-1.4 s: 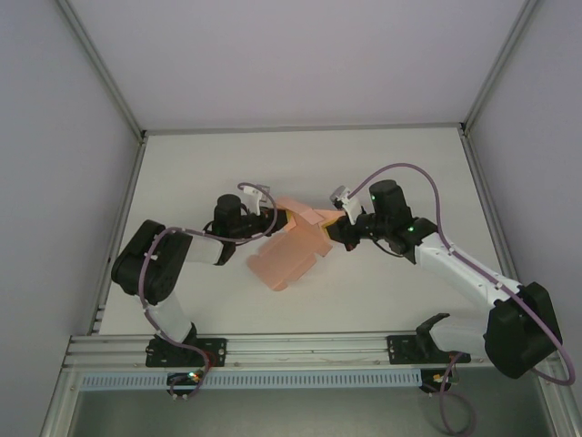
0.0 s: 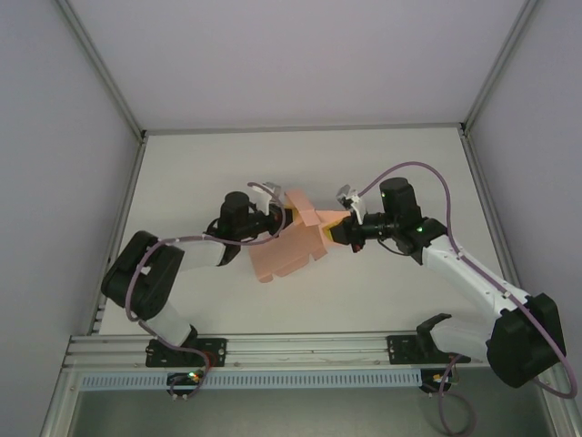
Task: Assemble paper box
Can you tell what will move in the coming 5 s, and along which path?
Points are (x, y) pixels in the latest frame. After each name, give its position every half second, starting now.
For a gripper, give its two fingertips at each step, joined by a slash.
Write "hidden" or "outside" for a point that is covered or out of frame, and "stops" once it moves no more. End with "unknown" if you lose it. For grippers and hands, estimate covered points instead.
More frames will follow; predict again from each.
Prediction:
salmon-pink paper box: (293, 237) (298, 245) (303, 253) (304, 256) (304, 255) (303, 254) (300, 258) (300, 262) (300, 261) (297, 257) (293, 253)
robot's left gripper: (297, 207)/(297, 207) (285, 217)/(285, 217) (288, 228)/(288, 228) (289, 227)/(289, 227) (287, 226)/(291, 228) (288, 227)/(288, 227) (284, 223)/(285, 223) (270, 218)/(288, 223) (275, 223)/(287, 226) (283, 223)/(284, 223) (270, 212)/(271, 212)
robot's right gripper: (323, 229)/(323, 229) (337, 231)/(357, 208) (316, 236)/(326, 212) (316, 222)/(317, 219) (312, 222)/(312, 221) (312, 222)/(312, 222) (310, 222)/(310, 222) (310, 227)/(310, 226) (310, 228)/(310, 227) (307, 234)/(314, 214) (335, 205)/(365, 181)

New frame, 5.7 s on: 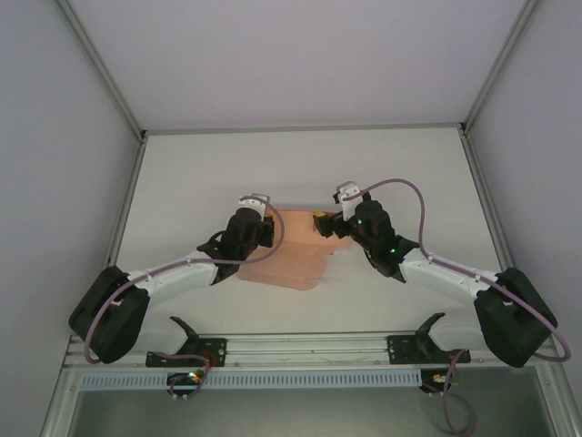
salmon-pink paper box: (291, 248) (293, 239) (293, 236) (292, 235) (293, 241) (290, 245) (288, 244) (286, 242) (282, 244) (285, 240) (291, 235)
robot's left gripper: (269, 213)/(269, 213) (270, 206)/(271, 206) (261, 202)/(261, 202) (265, 203)/(266, 203) (275, 207)/(276, 208) (275, 210)/(276, 210) (269, 207)/(269, 207) (266, 206)/(266, 206) (267, 207)/(267, 207) (262, 209)/(262, 209) (270, 207)/(270, 207)
robot's right gripper: (317, 210)/(347, 195) (322, 196)/(356, 196) (352, 212)/(386, 207) (340, 246)/(368, 237) (329, 234)/(357, 222) (318, 233)/(348, 220) (356, 215)/(389, 208) (355, 225)/(382, 223) (308, 232)/(325, 221) (301, 228)/(314, 220) (321, 211)/(322, 210)

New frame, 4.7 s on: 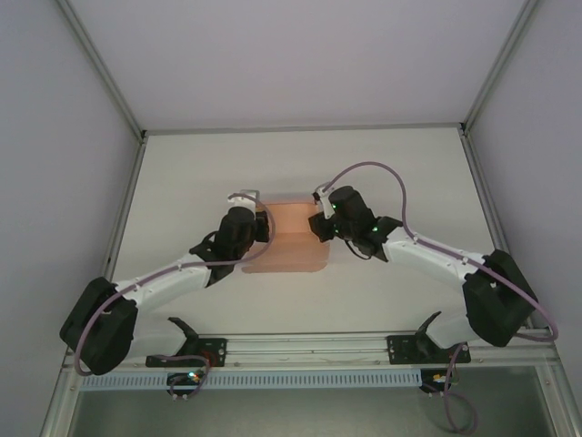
salmon-pink paper box: (286, 238) (294, 234) (302, 230) (306, 230) (305, 233) (304, 234) (304, 233) (306, 231) (312, 229) stops
robot's left gripper: (262, 208)/(263, 208) (274, 203)/(275, 203) (274, 201)/(275, 201) (279, 199)/(280, 199) stops
robot's right gripper: (310, 219)/(314, 217) (326, 205)/(327, 205) (321, 202)/(325, 201) (314, 206)/(332, 197) (316, 217)/(336, 204) (325, 226)/(349, 209) (340, 220)/(354, 212) (324, 217)/(332, 211) (326, 204)/(330, 203) (332, 200)/(333, 200) (331, 196)/(332, 196)

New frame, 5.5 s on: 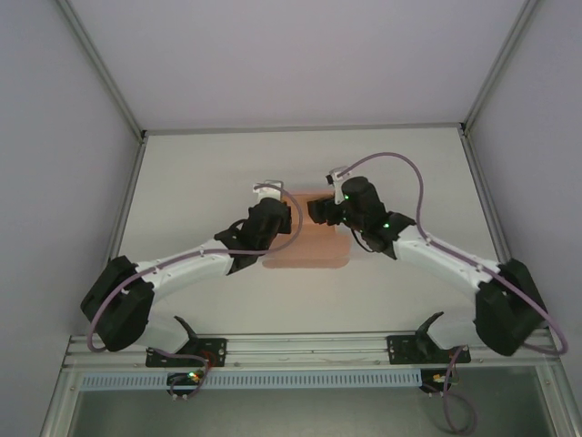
salmon-pink paper box: (306, 229) (283, 229) (293, 255) (302, 252) (304, 251) (304, 251) (300, 249) (290, 244) (281, 238) (276, 230) (293, 208)
robot's left gripper: (281, 199)/(281, 199) (273, 195)/(273, 195) (309, 226)/(309, 226) (317, 221)/(316, 239) (306, 177)/(315, 210) (210, 203)/(242, 203) (203, 225)/(234, 220) (203, 226)/(234, 222) (199, 226)/(230, 221) stops
robot's right gripper: (310, 201)/(332, 193) (354, 197)/(387, 193) (372, 220)/(405, 221) (375, 225)/(409, 226) (357, 224)/(386, 214) (305, 218)/(309, 200) (301, 231)/(301, 218) (302, 230)/(302, 229) (298, 226)/(298, 225) (297, 223)/(297, 222) (315, 212)/(316, 212)

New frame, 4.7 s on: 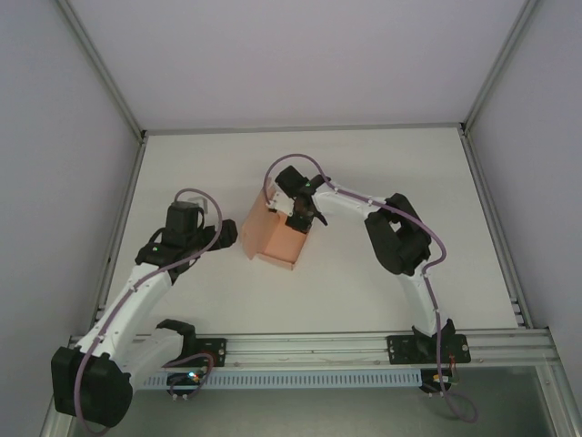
salmon-pink paper box: (275, 228) (305, 195) (311, 205) (322, 200) (325, 202) (321, 217) (316, 232) (315, 234) (315, 234) (317, 225) (325, 201)
robot's left gripper: (197, 230)/(229, 224) (213, 223)/(242, 216) (286, 187)/(305, 191) (299, 181)/(319, 187) (299, 189)/(321, 195) (247, 197)/(275, 197) (230, 221)/(260, 218) (230, 221)/(260, 218) (232, 222)/(261, 220) (231, 222)/(261, 220) (261, 207)/(284, 207)
robot's right gripper: (297, 221)/(297, 220) (318, 190)/(318, 189) (315, 203)/(316, 203) (323, 202)/(323, 202) (328, 206)/(329, 206) (340, 218)/(341, 218) (337, 245)/(342, 243) (335, 241)/(344, 238) (334, 247)/(341, 245) (342, 242)/(342, 241) (327, 199)/(328, 199)

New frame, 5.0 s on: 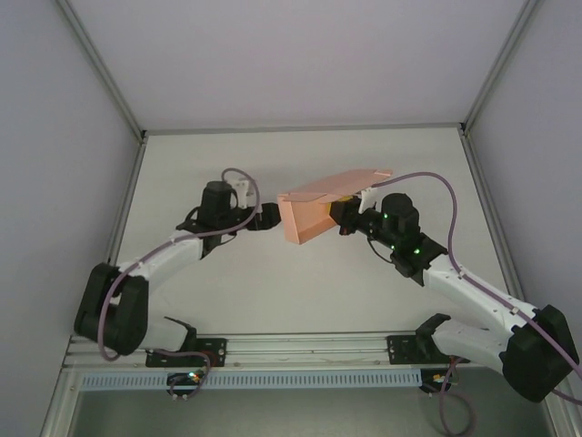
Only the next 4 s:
salmon-pink paper box: (325, 201) (332, 200) (334, 200) (335, 200) (334, 203) (320, 215) (314, 222) stops
robot's left gripper: (260, 207)/(283, 207) (308, 187)/(321, 196) (310, 179)/(330, 191) (312, 179)/(335, 191) (299, 196)/(324, 209) (221, 212)/(252, 211) (213, 223)/(244, 220) (215, 223)/(246, 221) (218, 224)/(248, 222)
robot's right gripper: (328, 199)/(329, 199) (324, 201)/(325, 201) (332, 200)/(332, 200) (331, 203)/(332, 203) (334, 207)/(335, 207) (341, 224)/(342, 224) (335, 242)/(340, 241) (327, 233)/(342, 229) (331, 239)/(344, 235)

